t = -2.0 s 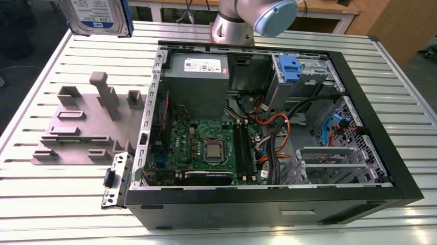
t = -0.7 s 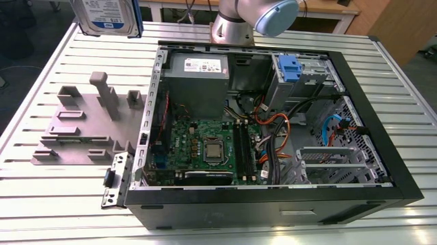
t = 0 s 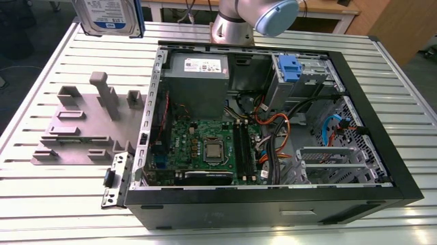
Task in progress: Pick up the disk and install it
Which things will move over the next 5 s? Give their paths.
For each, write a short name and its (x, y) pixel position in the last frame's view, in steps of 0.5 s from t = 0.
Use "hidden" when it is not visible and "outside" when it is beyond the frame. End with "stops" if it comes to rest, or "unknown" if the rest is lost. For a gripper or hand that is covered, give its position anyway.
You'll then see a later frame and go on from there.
hard disk in blue caddy: (109, 12) (110, 12) (111, 12) (112, 12) (113, 12) (114, 12) (115, 13) (116, 13) (118, 13) stops

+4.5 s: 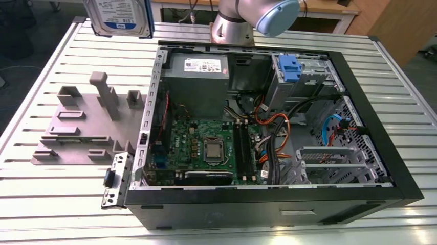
hard disk in blue caddy: (119, 13) (120, 13) (121, 13) (122, 13) (123, 13) (124, 13) (125, 13) (127, 13) stops

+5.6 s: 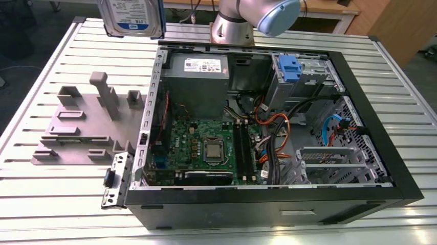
hard disk in blue caddy: (131, 14) (132, 14) (134, 14) (135, 14) (136, 14) (137, 14) (138, 14) (140, 14) (141, 14) stops

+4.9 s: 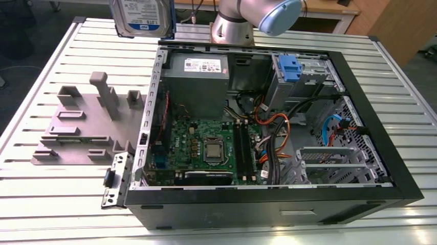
hard disk in blue caddy: (143, 14) (144, 14) (145, 14) (146, 14) (147, 14) (149, 14) (151, 14) (152, 14) stops

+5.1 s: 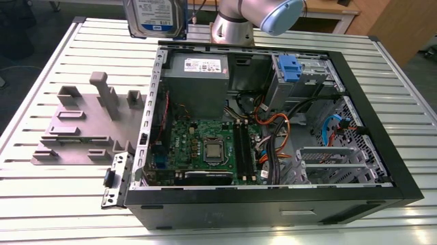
hard disk in blue caddy: (156, 14) (157, 14) (158, 14) (159, 14) (160, 14) (161, 14) (163, 14) (164, 14) (165, 14) (167, 14) (170, 15)

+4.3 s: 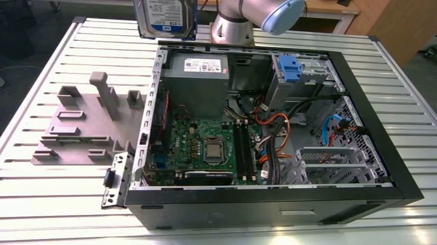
hard disk in blue caddy: (166, 14) (169, 14) (171, 15) (174, 15) (176, 15) (177, 15) (178, 15) (179, 15) stops

